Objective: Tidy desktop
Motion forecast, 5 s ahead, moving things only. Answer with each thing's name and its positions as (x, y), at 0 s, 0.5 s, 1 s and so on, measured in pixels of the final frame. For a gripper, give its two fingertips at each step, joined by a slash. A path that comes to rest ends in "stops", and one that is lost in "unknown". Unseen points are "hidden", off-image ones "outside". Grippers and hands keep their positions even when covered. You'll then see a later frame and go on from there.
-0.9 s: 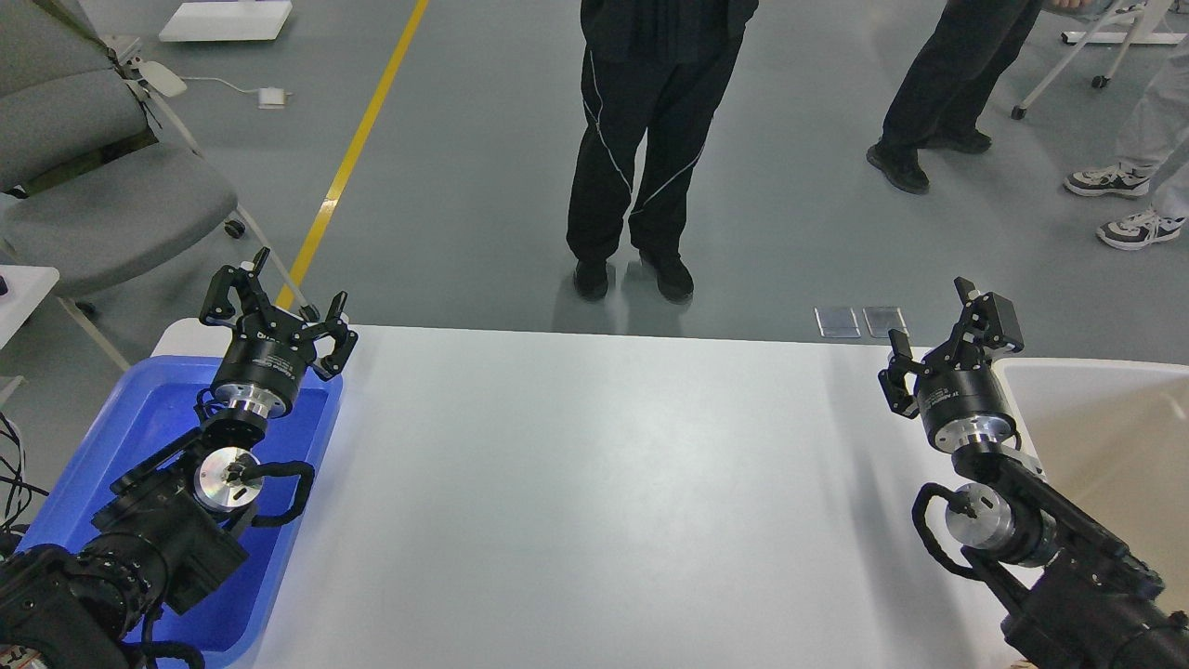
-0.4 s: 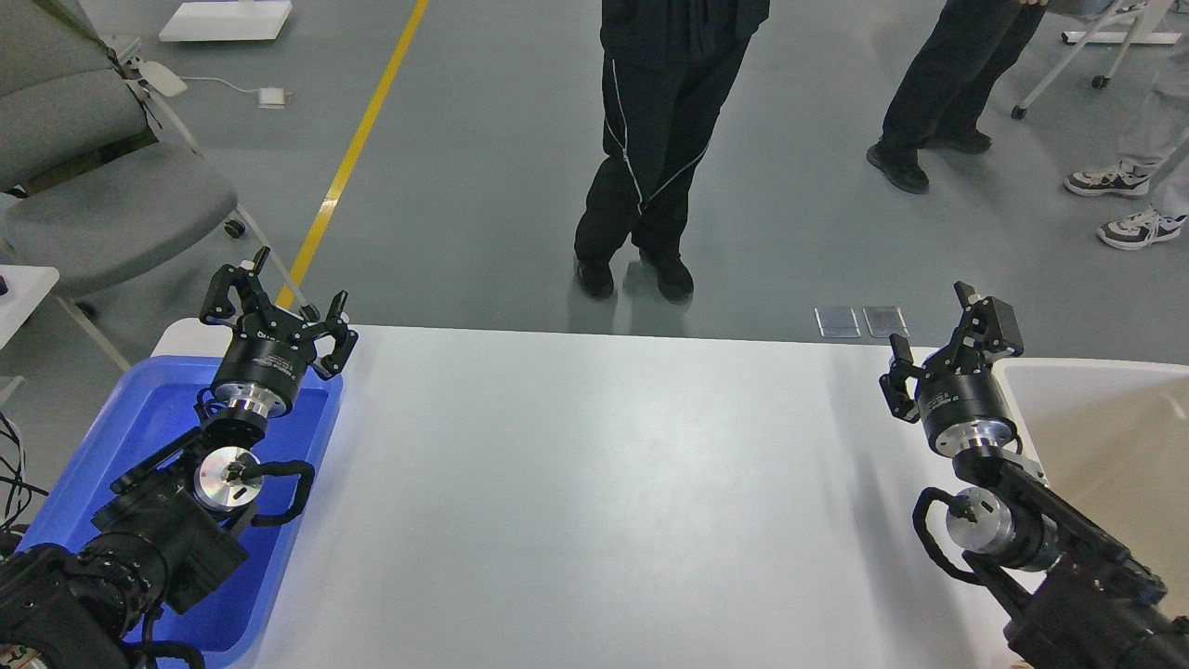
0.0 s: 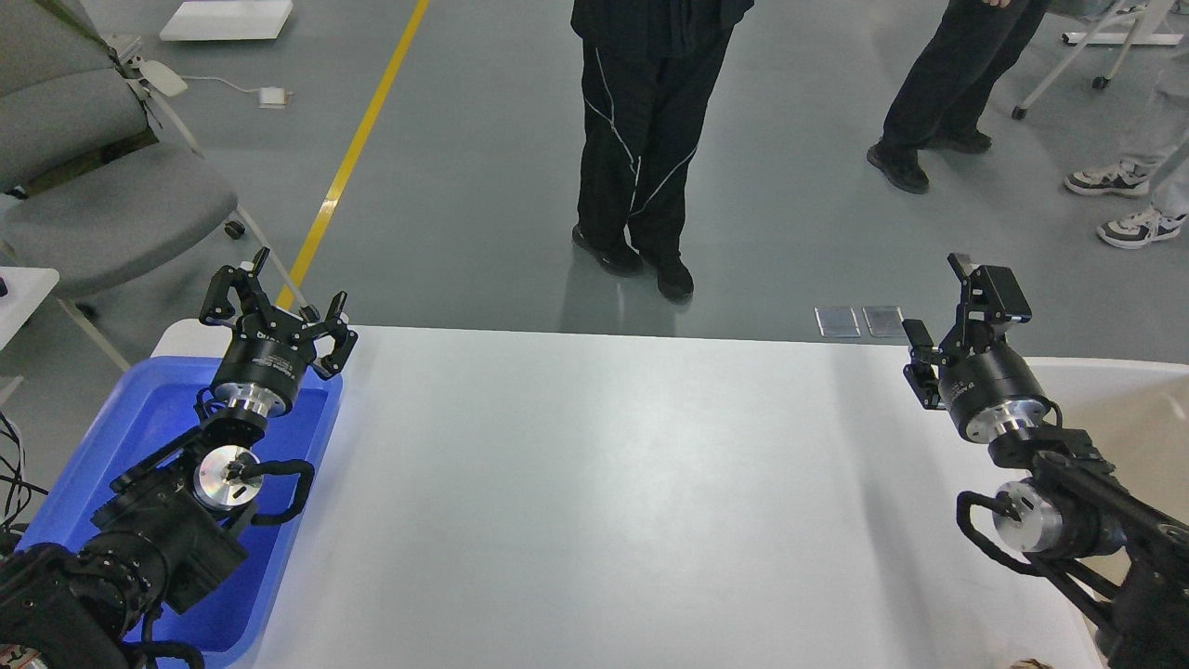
crumpled brown paper ball: (1029, 667) (1029, 667) (1029, 667) (1029, 667) (1029, 667) (1029, 667) (1029, 667) (1032, 666) (1055, 636) (1085, 582) (1119, 443)
robot's right gripper: (975, 257)/(926, 313) (967, 271)/(954, 332) (934, 375)/(961, 420) (947, 554)/(1003, 570) outside/(1050, 657) (997, 667)/(1061, 654) outside/(1051, 667) outside outside (1047, 580)/(1047, 580) (1077, 438)/(1077, 438)

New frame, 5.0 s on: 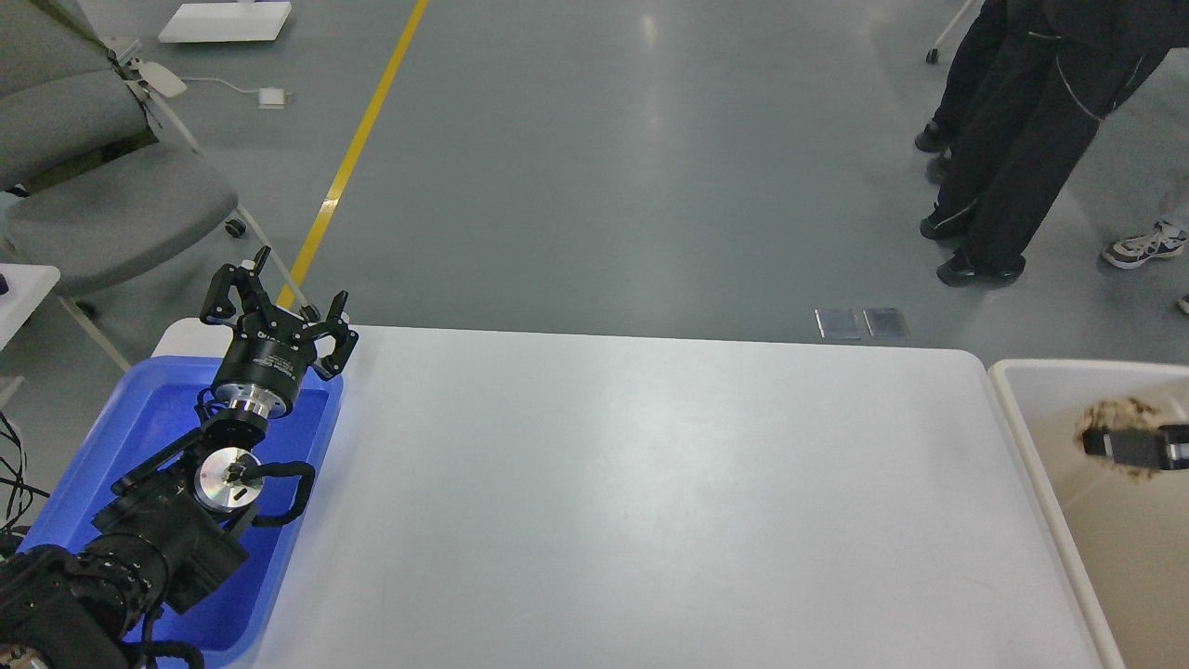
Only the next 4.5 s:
crumpled brown paper ball: (1120, 437) (1168, 343) hidden hidden hidden (1181, 496) (1180, 496) hidden hidden hidden
robot's right gripper: (1078, 431)/(1078, 431) (1120, 336)/(1120, 336) outside outside outside outside outside (1179, 439)/(1185, 510) (1136, 371)/(1120, 438) (1068, 222)/(1005, 280)

